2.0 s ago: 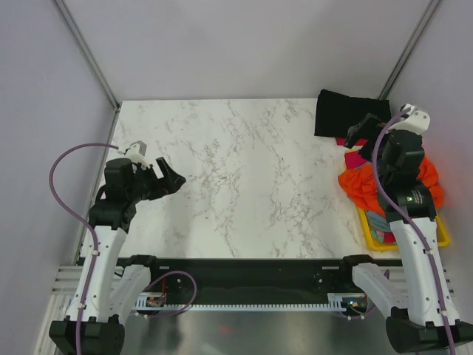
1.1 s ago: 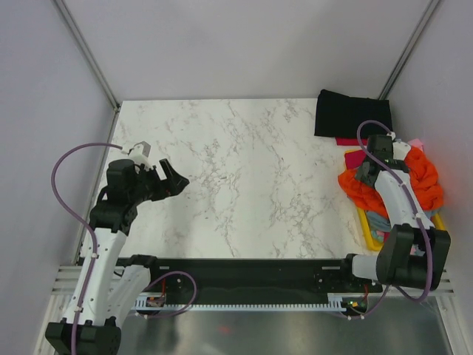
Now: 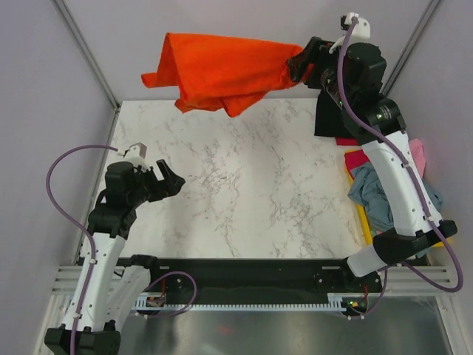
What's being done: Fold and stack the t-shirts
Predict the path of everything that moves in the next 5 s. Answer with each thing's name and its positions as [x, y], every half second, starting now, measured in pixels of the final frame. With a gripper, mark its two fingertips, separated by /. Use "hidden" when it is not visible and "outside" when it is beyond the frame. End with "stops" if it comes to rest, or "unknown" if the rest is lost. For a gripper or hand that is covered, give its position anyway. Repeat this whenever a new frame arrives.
orange t-shirt: [222, 71] [245, 169] [245, 171] [245, 173] [245, 174] [246, 172] [249, 171] [260, 181] stops
robot's left gripper: [162, 185]/[183, 180] [159, 185]/[180, 180] [159, 186]/[179, 180] [159, 186]/[179, 180] [159, 186]/[179, 180] [159, 186]/[179, 180] [162, 186]/[181, 179] [179, 180]/[195, 170] [184, 162]/[198, 153] [189, 160]/[195, 156] [192, 164]/[192, 164]
robot's right gripper: [287, 62]/[309, 64] [294, 178]/[318, 181] [227, 179]/[247, 173] [197, 177]/[209, 173] [204, 178]/[209, 176] [210, 169]/[210, 169] [292, 114]/[292, 114] [303, 145]/[303, 145] [298, 150]/[298, 150] stops

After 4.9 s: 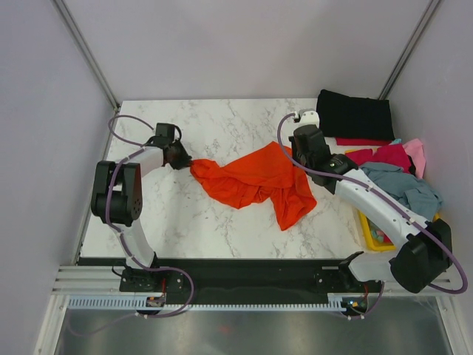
orange t-shirt: [260, 181] [254, 170] [254, 180] [229, 205] [228, 183] [236, 180] [236, 180] [232, 173] [228, 170] stops
robot's left gripper: [191, 164]/[193, 163] [184, 143]/[184, 143] [100, 100]/[100, 100] [28, 74]/[28, 74] [168, 85]/[189, 90] [151, 115]/[174, 116] [200, 139]/[218, 138] [190, 139]/[205, 133] [171, 139]/[188, 130] [159, 150]/[183, 144] [181, 237]/[203, 233]
robot's right gripper: [298, 151]/[298, 151] [302, 144]/[302, 144] [392, 132]/[392, 132] [427, 94]/[427, 94] [295, 119]/[320, 118] [292, 119]/[317, 119] [281, 143]/[301, 147] [267, 129]/[285, 133] [249, 119]/[266, 122] [253, 119]/[271, 122] [263, 164]/[283, 167]

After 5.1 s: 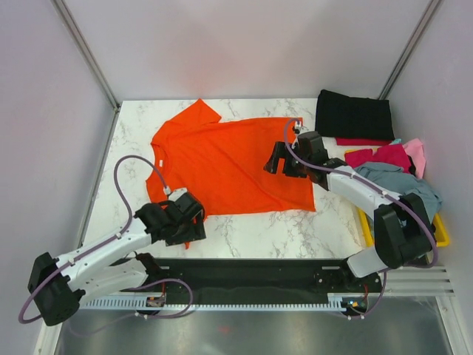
orange t-shirt: [226, 169] [226, 169] [226, 169] [233, 165] [232, 167] [232, 167] [232, 167] [232, 167] [234, 165] [235, 166] [236, 160]
robot's left gripper: [182, 240]/[202, 236] [180, 247]/[196, 244] [191, 240]/[191, 240] [195, 224]/[195, 224] [192, 240]/[192, 240] [194, 227]/[194, 227] [195, 227]/[195, 227] [191, 221]/[191, 221] [173, 207]/[173, 207] [170, 197]/[170, 197] [175, 165]/[175, 165]
robot's right gripper: [265, 168]/[284, 170] [266, 166]/[286, 168] [267, 167]/[287, 168] [271, 170]/[291, 171] [290, 181]/[312, 185] [299, 199]/[319, 207] [306, 207]/[320, 213] [314, 205]/[314, 205] [323, 199]/[323, 199] [320, 197]/[320, 197] [314, 173]/[314, 173]

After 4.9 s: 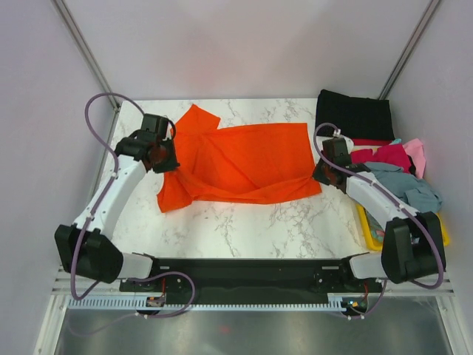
robot's left gripper: [175, 168]/[175, 168] [180, 154]/[180, 154] [181, 147]/[182, 147] [159, 156]/[175, 152] [167, 208]/[180, 198] [162, 205]/[174, 194] [164, 195]/[165, 194] [157, 188]/[158, 187] [144, 188]/[158, 175] [165, 192]/[175, 183] [166, 199]/[175, 190]
robot's right gripper: [315, 176]/[315, 176] [312, 168]/[312, 168] [313, 166]/[314, 166] [311, 142]/[330, 151] [309, 176]/[324, 184] [314, 179]/[315, 180] [314, 179]/[314, 179] [320, 190]/[320, 190] [316, 180]/[332, 190] [232, 154]/[247, 151] [197, 167]/[208, 160]

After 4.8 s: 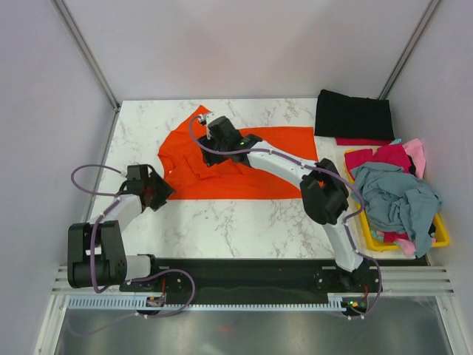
robot's left gripper: [165, 201]/[175, 191] [165, 192]/[172, 184] [167, 193]/[174, 185] [167, 196]/[174, 188] [166, 195]/[173, 188] [166, 195]/[173, 188] [167, 193]/[173, 185] [156, 150]/[166, 139] [178, 110]/[184, 103] [157, 131]/[167, 122] [165, 202]/[176, 191]
robot's right gripper: [204, 161]/[215, 155] [193, 172]/[203, 165] [195, 174]/[202, 168] [196, 175]/[201, 172] [201, 174]/[201, 174] [221, 156]/[221, 156] [222, 147]/[239, 140] [276, 124]/[296, 127] [265, 134]/[282, 137] [287, 135]/[308, 141] [312, 187]/[326, 195]

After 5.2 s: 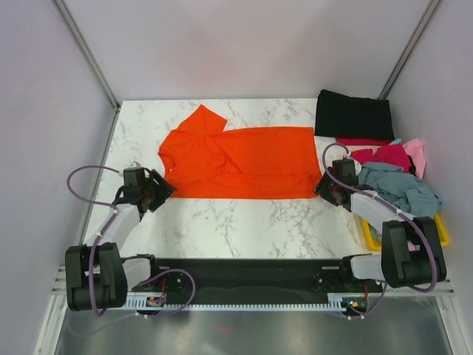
orange t-shirt: [236, 160] [236, 160] [236, 160] [235, 164] [235, 174] stops
robot's left gripper: [164, 200]/[175, 189] [160, 200]/[170, 189] [162, 191]/[162, 191] [154, 189]/[154, 189] [148, 211]/[162, 192] [140, 148]/[155, 132] [177, 108]/[190, 100] [196, 111]/[209, 105] [195, 119]/[209, 114] [198, 121]/[204, 119] [205, 122]/[205, 122]
robot's right gripper: [314, 190]/[324, 196] [317, 188]/[317, 188] [314, 187]/[314, 187] [319, 191]/[319, 191] [313, 198]/[330, 210] [305, 173]/[324, 182] [279, 183]/[296, 187] [278, 183]/[295, 186] [278, 184]/[295, 187] [277, 188]/[294, 191] [276, 192]/[293, 195]

